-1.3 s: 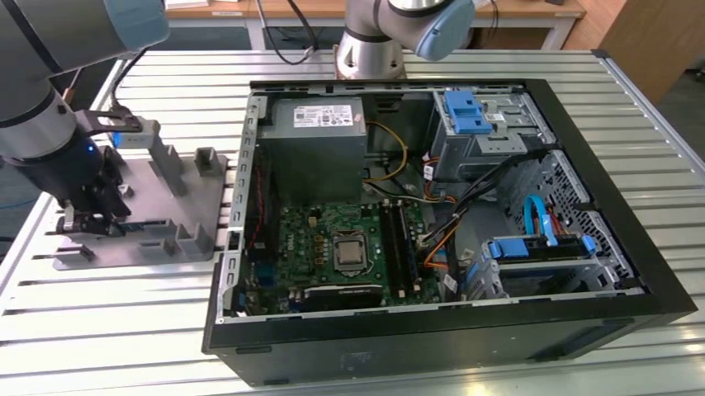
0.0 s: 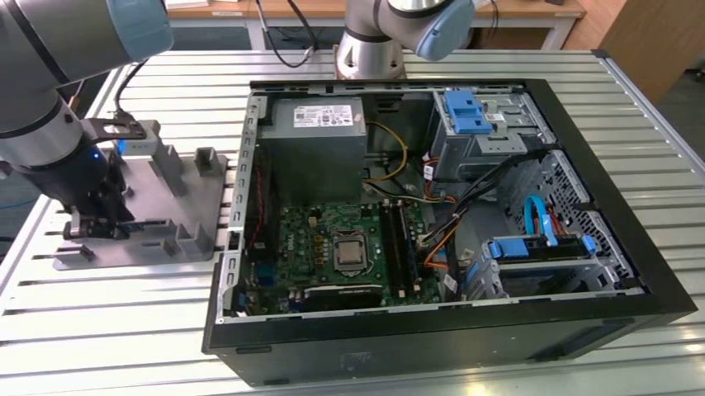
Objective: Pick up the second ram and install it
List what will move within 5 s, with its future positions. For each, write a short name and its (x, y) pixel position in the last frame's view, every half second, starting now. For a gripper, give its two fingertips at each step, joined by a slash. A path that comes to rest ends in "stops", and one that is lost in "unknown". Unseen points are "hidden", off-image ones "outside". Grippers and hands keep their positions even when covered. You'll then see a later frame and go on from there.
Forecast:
blue RAM stick: (119, 230) (119, 230) (119, 230) (119, 230) (119, 230) (117, 227) (114, 224) (111, 220) (109, 217) (106, 213) (103, 209)
gripper: (127, 221)/(123, 240) (126, 227)/(125, 234) (126, 230)/(125, 232) (126, 230)/(125, 232) (126, 230)/(125, 232) (126, 230)/(126, 232) (125, 229)/(125, 231) (121, 224)/(120, 226) (116, 218)/(115, 220) (112, 214)/(112, 216) (109, 210)/(108, 212)

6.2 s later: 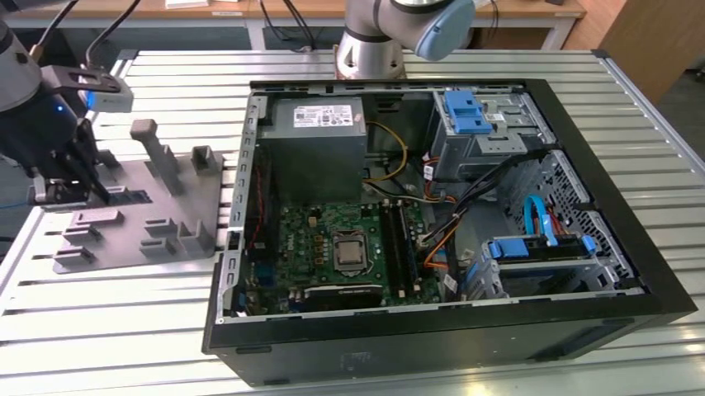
blue RAM stick: (97, 201) (94, 197) (92, 194) (89, 191) (86, 188) (83, 185) (79, 181) (77, 178) (74, 175) (71, 173) (68, 170)
gripper: (103, 203)/(102, 205) (100, 199)/(99, 202) (97, 196)/(96, 198) (95, 193)/(94, 195) (92, 190)/(92, 193) (90, 187)/(89, 190) (87, 184)/(86, 186) (84, 181)/(84, 183) (82, 178)/(81, 180) (80, 175)/(79, 177) (77, 172)/(76, 174)

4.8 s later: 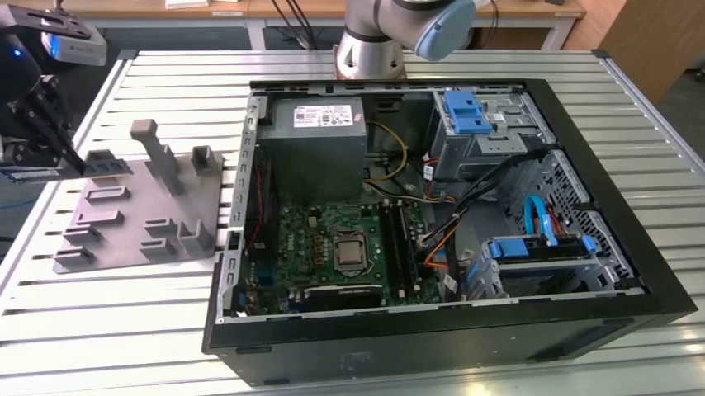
blue RAM stick: (69, 172) (66, 168) (63, 165) (60, 162) (57, 158) (54, 155) (51, 152) (47, 147) (43, 142) (39, 136) (35, 131)
gripper: (78, 173)/(77, 176) (76, 170)/(75, 172) (73, 167)/(72, 169) (71, 164)/(69, 166) (67, 160)/(66, 163) (65, 157)/(64, 159) (62, 154)/(61, 156) (59, 150)/(58, 153) (55, 145)/(54, 148) (51, 140)/(50, 143) (47, 135)/(46, 138)

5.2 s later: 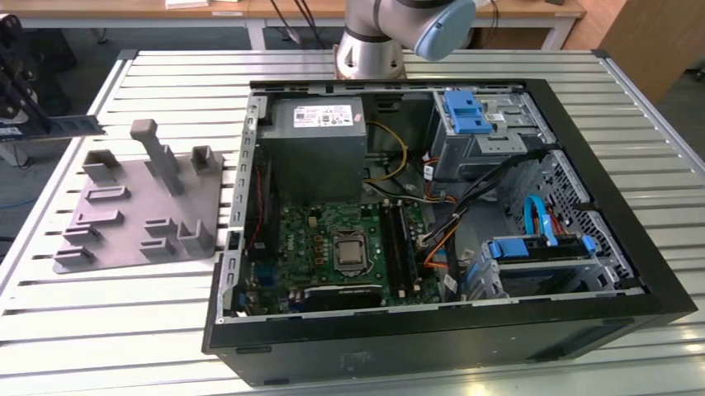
blue RAM stick: (33, 129) (28, 122) (23, 114) (19, 108) (16, 103) (14, 98) (19, 97) (25, 97) (32, 97) (39, 97) (47, 97)
gripper: (45, 133)/(44, 135) (39, 126)/(38, 128) (33, 118)/(32, 121) (27, 111)/(26, 114) (20, 104)/(19, 106) (20, 102)/(18, 105) (20, 102)/(19, 105) (28, 102)/(26, 105) (39, 102)/(37, 105) (48, 102)/(47, 104) (57, 101)/(56, 104)

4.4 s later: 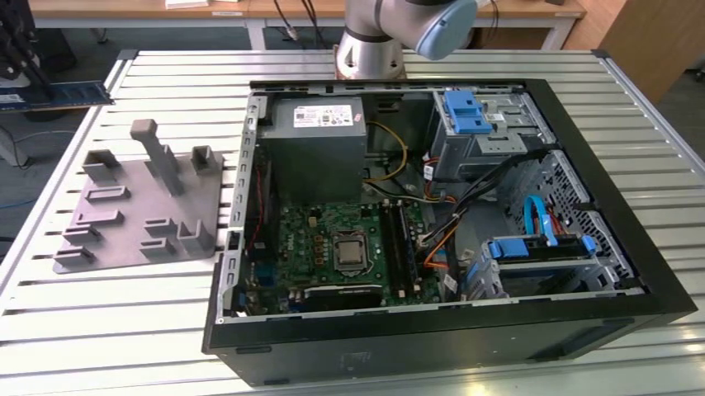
blue RAM stick: (37, 97) (46, 97) (54, 97) (62, 97) (70, 97) (79, 97) (89, 96) (98, 96) (107, 96) (118, 96) (129, 95)
gripper: (46, 102)/(45, 104) (56, 101)/(54, 104) (64, 101)/(63, 104) (73, 101)/(72, 104) (84, 101)/(83, 104) (95, 101)/(94, 103) (105, 100)/(104, 103) (114, 100)/(113, 103) (123, 100)/(123, 103) (133, 100)/(132, 102) (143, 100)/(142, 102)

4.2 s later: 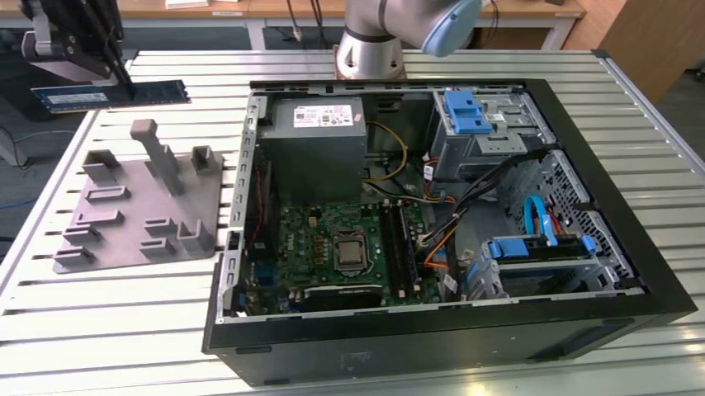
blue RAM stick: (111, 96) (123, 95) (134, 95) (145, 95) (156, 95) (167, 95) (178, 94) (186, 93) (194, 93) (205, 93) (213, 93)
gripper: (127, 100)/(126, 103) (137, 100)/(136, 102) (147, 100)/(146, 102) (160, 99)/(159, 102) (171, 99)/(171, 102) (181, 99)/(181, 101) (191, 99)/(191, 101) (199, 99)/(199, 101) (207, 98)/(207, 101) (216, 98)/(216, 101) (225, 98)/(225, 101)

